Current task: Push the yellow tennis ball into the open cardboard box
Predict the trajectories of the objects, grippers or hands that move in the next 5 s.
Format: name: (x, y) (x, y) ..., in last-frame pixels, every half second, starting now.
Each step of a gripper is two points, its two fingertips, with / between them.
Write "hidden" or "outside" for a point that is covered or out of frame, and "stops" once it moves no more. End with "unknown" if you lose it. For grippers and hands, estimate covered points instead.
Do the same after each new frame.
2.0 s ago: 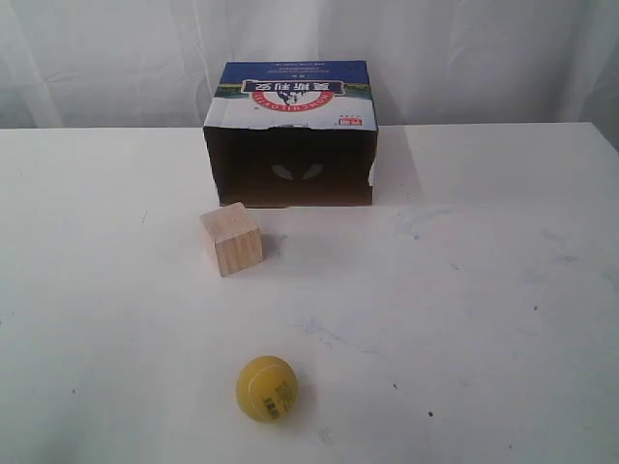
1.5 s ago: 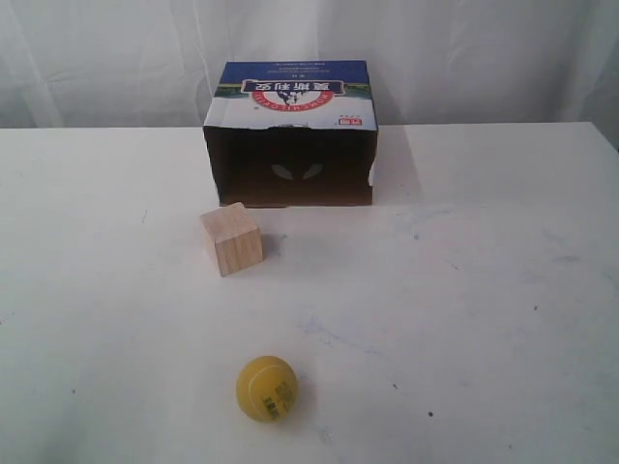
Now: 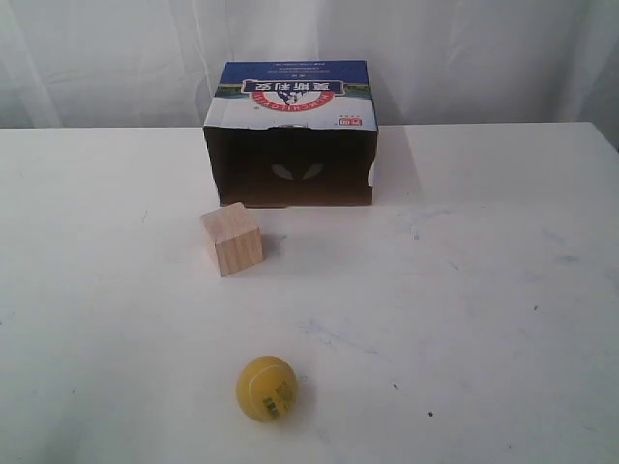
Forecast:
yellow tennis ball: (267, 389) (267, 389) (267, 389) (267, 389) (267, 389) (267, 389) (269, 387) (286, 376) (302, 365) (305, 348) (300, 328)
robot's right gripper: outside outside (398, 242)/(398, 241) (245, 337)/(245, 337) (254, 334)/(254, 334) (248, 362)/(248, 362) (258, 358)/(258, 358) (277, 357)/(277, 357) (333, 316)/(333, 316) (322, 271)/(322, 271) (281, 282)/(281, 282)

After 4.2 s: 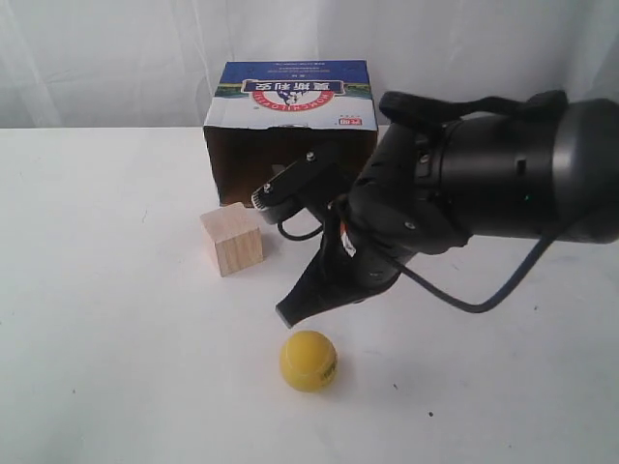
yellow tennis ball: (309, 361) (303, 340) (301, 323) (312, 316) (324, 310) (332, 312) (335, 319) (337, 327) (346, 320) (339, 314) (343, 300)
robot's right gripper: (348, 279)/(348, 279) (302, 274)/(303, 274) (282, 298)/(282, 298) (290, 298)/(290, 298) (327, 281)/(327, 281) (358, 266)/(358, 266) (371, 250)/(371, 250) (324, 316)/(324, 316) (350, 315)/(350, 315) (346, 299)/(346, 299) (354, 270)/(354, 270)

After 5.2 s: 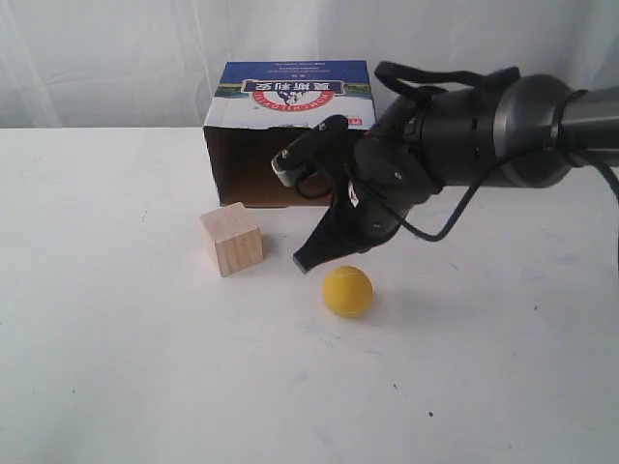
yellow tennis ball: (347, 292) (355, 260) (328, 192) (298, 138) (257, 138) (260, 145) (278, 142) (278, 136) (269, 131) (260, 129) (257, 136)
robot's right gripper: (356, 234)/(356, 234) (398, 281)/(398, 281) (354, 105)/(354, 105) (393, 230)/(393, 230) (385, 261)/(385, 261) (439, 228)/(440, 228) (539, 267)/(539, 267) (581, 318)/(581, 318) (595, 361)/(595, 361) (606, 378)/(606, 378) (612, 384)/(612, 384)

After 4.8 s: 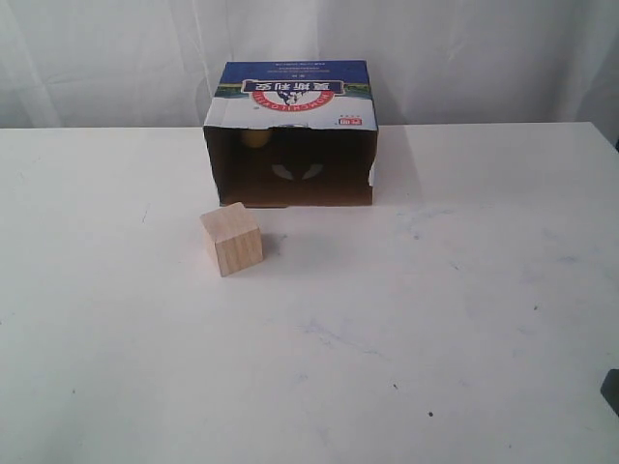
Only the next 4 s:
yellow tennis ball: (255, 131) (259, 142) (262, 153) (262, 160) (259, 151) (260, 145) (260, 143) (256, 143) (255, 141)

